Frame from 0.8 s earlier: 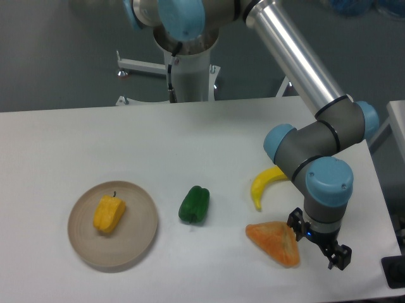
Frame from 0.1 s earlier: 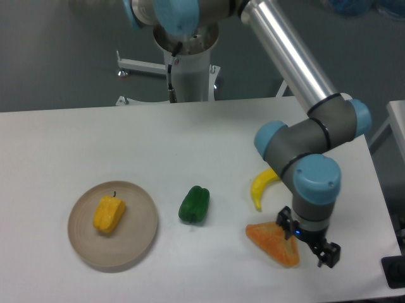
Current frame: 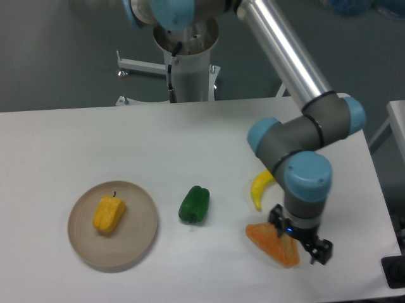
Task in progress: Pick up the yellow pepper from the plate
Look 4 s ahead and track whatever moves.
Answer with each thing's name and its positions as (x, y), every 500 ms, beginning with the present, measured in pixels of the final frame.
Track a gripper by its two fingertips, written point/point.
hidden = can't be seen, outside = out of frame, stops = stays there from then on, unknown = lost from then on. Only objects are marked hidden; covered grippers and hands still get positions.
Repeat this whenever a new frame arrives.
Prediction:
yellow pepper: (109, 214) (109, 214) (109, 214) (109, 214) (109, 214) (108, 214) (122, 215) (153, 217) (184, 219)
gripper: (314, 262)/(284, 238) (244, 227)/(210, 211) (168, 206)/(134, 194) (138, 203)/(106, 190) (131, 204)/(100, 191) (126, 208)/(96, 195) (118, 209)/(104, 202) (129, 210)/(116, 204) (191, 214)/(178, 207)

